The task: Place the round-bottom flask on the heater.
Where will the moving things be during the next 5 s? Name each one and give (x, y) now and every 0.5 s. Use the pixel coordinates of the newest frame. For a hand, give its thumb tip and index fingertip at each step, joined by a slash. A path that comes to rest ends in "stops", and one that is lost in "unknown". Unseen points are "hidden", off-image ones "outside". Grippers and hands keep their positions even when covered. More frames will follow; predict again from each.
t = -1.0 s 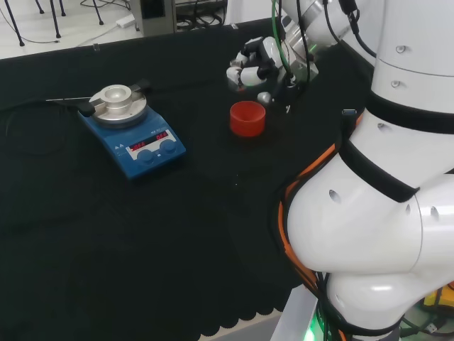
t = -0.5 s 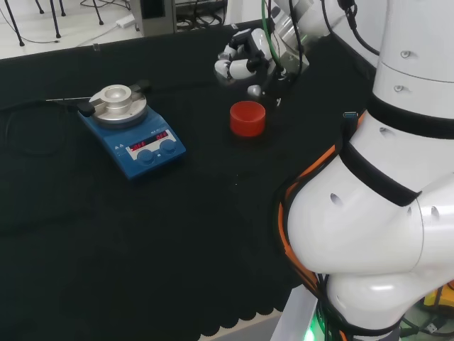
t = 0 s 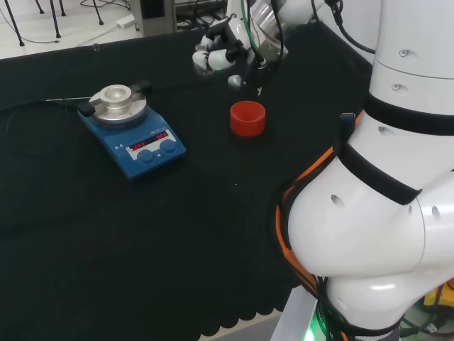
clear glass round-bottom flask: (203, 65) (177, 59) (157, 61) (138, 64) (123, 70) (115, 75) (113, 79) (113, 84) (115, 87) stops
five-fingered robot hand: (196, 58)/(199, 48) (170, 52)/(174, 43) (150, 54)/(153, 44) (131, 57)/(134, 48) (115, 62)/(118, 53) (107, 67)/(110, 58) (105, 72)/(108, 64) (106, 77)/(107, 69) (107, 82)/(108, 73) (110, 80)/(109, 67) (111, 79)/(108, 57)

